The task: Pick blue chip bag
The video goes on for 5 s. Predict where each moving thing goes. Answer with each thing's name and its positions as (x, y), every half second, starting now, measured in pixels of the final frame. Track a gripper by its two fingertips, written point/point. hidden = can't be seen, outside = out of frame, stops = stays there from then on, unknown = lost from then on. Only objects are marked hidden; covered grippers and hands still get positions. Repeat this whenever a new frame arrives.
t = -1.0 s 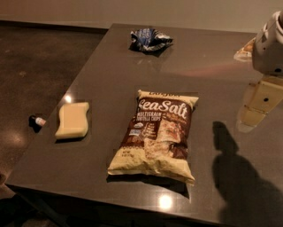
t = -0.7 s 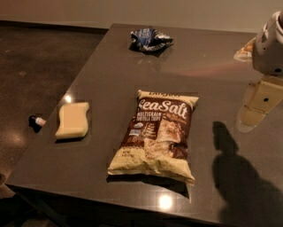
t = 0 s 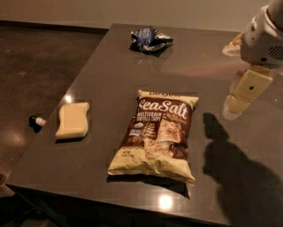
robot gripper: (229, 117)/(224, 52) (207, 96)/(212, 42) (190, 76)/(207, 34) (184, 66)/(205, 30) (178, 56)/(204, 26) (171, 49)/(200, 24) (161, 45)/(190, 23) (151, 42)/(180, 22) (142, 48)/(172, 27) (141, 51)/(168, 31) (143, 49)/(161, 32)

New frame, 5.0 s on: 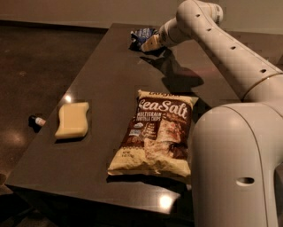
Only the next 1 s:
robot gripper: (143, 49)/(161, 32) (153, 43)/(156, 35) (161, 35)/(162, 30)

